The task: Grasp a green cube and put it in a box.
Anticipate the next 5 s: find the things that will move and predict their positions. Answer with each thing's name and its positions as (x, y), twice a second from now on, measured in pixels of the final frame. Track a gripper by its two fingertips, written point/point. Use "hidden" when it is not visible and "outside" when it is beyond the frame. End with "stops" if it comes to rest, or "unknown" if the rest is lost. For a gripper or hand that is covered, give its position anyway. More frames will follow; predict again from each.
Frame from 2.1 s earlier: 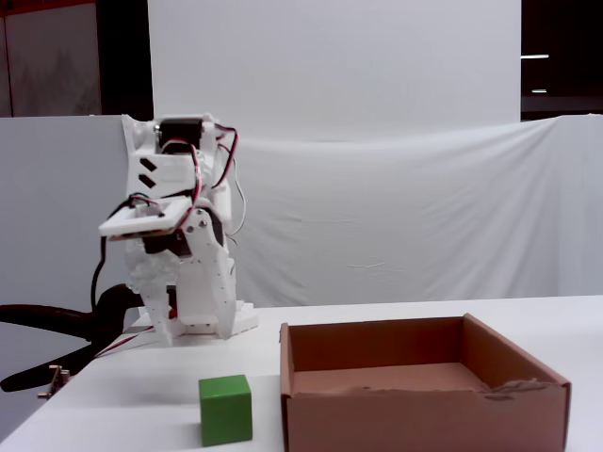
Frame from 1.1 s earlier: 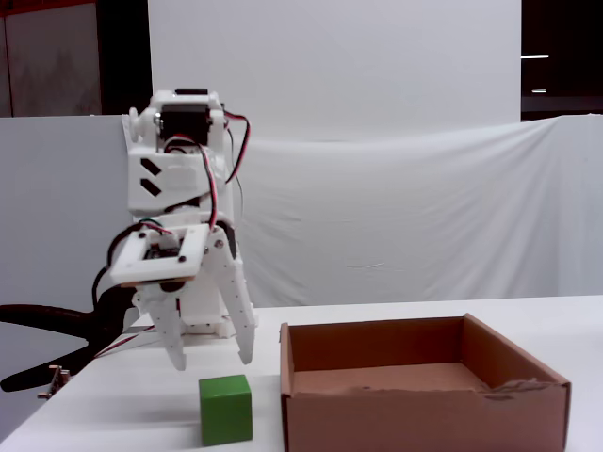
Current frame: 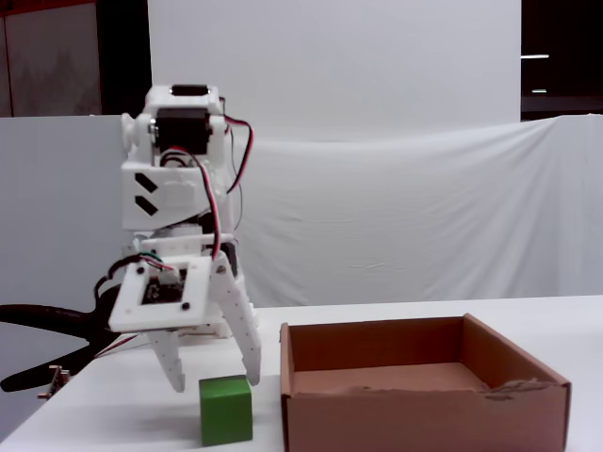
green cube: (225, 410) (225, 410) (225, 410) (225, 410) (225, 410) (223, 406) (224, 391) (250, 342) (292, 313) (330, 318) (344, 348)
gripper: (173, 424)/(208, 426) (176, 431)/(213, 432) (177, 441)/(216, 441) (188, 450)/(229, 450) (188, 450)/(213, 450) (188, 450)/(204, 450) (188, 443)/(204, 443) (214, 372)/(230, 370) (282, 325)/(297, 321) (318, 342)/(332, 338) (334, 382)/(347, 379)

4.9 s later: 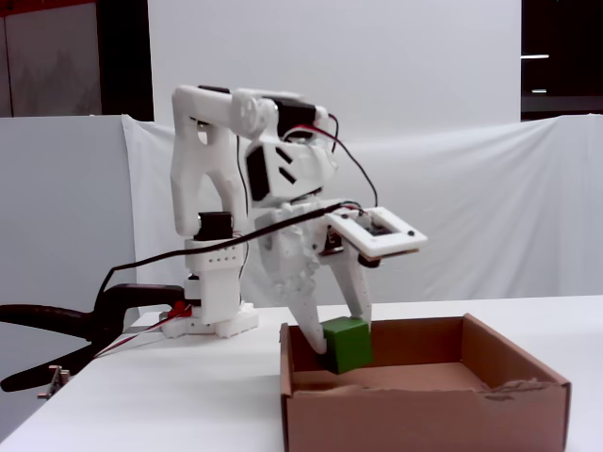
green cube: (344, 345) (346, 363) (345, 365) stops
gripper: (333, 374)/(346, 371) (339, 396)/(351, 393) (339, 399)/(352, 396) (339, 399)/(352, 396) (326, 385)/(349, 380) (223, 326)/(245, 322) (177, 347)/(193, 346) (169, 372)/(183, 372) stops

